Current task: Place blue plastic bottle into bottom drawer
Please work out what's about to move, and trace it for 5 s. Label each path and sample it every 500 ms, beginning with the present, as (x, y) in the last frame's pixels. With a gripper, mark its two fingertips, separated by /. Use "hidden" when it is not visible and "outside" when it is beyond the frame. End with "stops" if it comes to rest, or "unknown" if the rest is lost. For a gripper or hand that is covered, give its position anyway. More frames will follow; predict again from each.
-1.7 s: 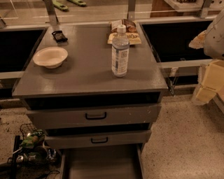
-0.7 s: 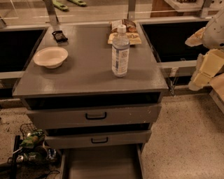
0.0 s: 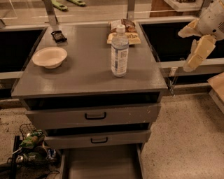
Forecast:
robot gripper with yellow fingers: (186, 69)/(179, 34) (174, 61)/(168, 27) (162, 53)/(157, 20) (155, 58)/(151, 29) (148, 63)/(145, 37) (144, 66)/(142, 43) (145, 65)/(142, 42) (136, 62)/(133, 40) (127, 62)/(125, 40) (126, 63)/(123, 41) (125, 64)/(122, 43)

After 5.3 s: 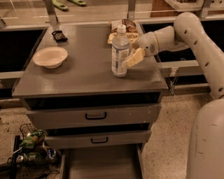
clear plastic bottle with blue label: (120, 53) (120, 53) (120, 52) (119, 51) (119, 50) (118, 47) (119, 45) (121, 54) (123, 72) (122, 75) (121, 84)
robot gripper with yellow fingers: (124, 65)/(121, 44) (119, 63)/(118, 48) (116, 60)/(117, 49) (116, 60)/(117, 49) (115, 59)/(116, 48) (113, 58)/(115, 45) (113, 59)/(115, 45) (116, 69)/(118, 54) (120, 88)/(119, 71) (119, 91)/(119, 74) (118, 100)/(118, 83)

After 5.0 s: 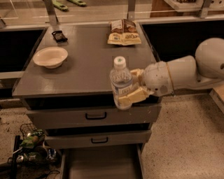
clear plastic bottle with blue label: (121, 84) (124, 96) (126, 111) (125, 117) (125, 122) (121, 131) (119, 136) (116, 137) (114, 138) (112, 146) (111, 151)
robot gripper with yellow fingers: (118, 100)/(118, 83) (120, 110)/(120, 94) (122, 123)/(121, 107) (121, 129)/(121, 113) (120, 135)/(121, 119) (115, 143)/(117, 127) (113, 148)/(115, 132) (109, 148)/(112, 133) (107, 148)/(111, 134) (105, 156)/(110, 141) (104, 160)/(108, 146)

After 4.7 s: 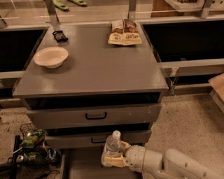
clear plastic bottle with blue label: (112, 149) (110, 152) (109, 153) (108, 155) (107, 160) (106, 165) (105, 167) (104, 167) (103, 170) (103, 173) (104, 172)
robot gripper with yellow fingers: (105, 159)/(109, 144) (104, 161)/(108, 147) (102, 162)/(107, 148) (100, 163)/(107, 150) (99, 166)/(108, 155) (98, 170)/(108, 159) (97, 170)/(108, 160) (96, 170)/(107, 160) (95, 174)/(106, 166) (95, 176)/(106, 168) (96, 175)/(107, 167)

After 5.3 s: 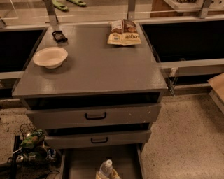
clear plastic bottle with blue label: (105, 171) (107, 166) (107, 165) (107, 165) (106, 165) (105, 169) (104, 170) (103, 170) (102, 170) (102, 170) (101, 167)
robot gripper with yellow fingers: (97, 173)/(109, 166) (99, 168)/(110, 162) (99, 166)/(111, 160) (99, 166)/(111, 160) (99, 165)/(111, 159) (97, 169)/(110, 164) (96, 170)/(109, 165) (96, 170)/(109, 165) (96, 170)/(108, 165) (95, 169)/(108, 164) (95, 167)/(107, 162)

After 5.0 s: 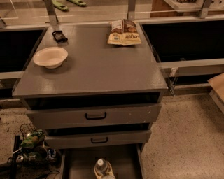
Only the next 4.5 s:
clear plastic bottle with blue label: (101, 167) (101, 167) (101, 166) (101, 166) (101, 166) (101, 166) (101, 166) (101, 166) (101, 166) (102, 158)
robot gripper with yellow fingers: (95, 167)/(107, 162) (94, 166)/(107, 162) (94, 166)/(107, 162) (94, 166)/(107, 162) (94, 166)/(107, 162) (94, 166)/(107, 162) (94, 166)/(107, 162) (94, 166)/(107, 162) (94, 166)/(107, 162) (95, 158)/(108, 153)

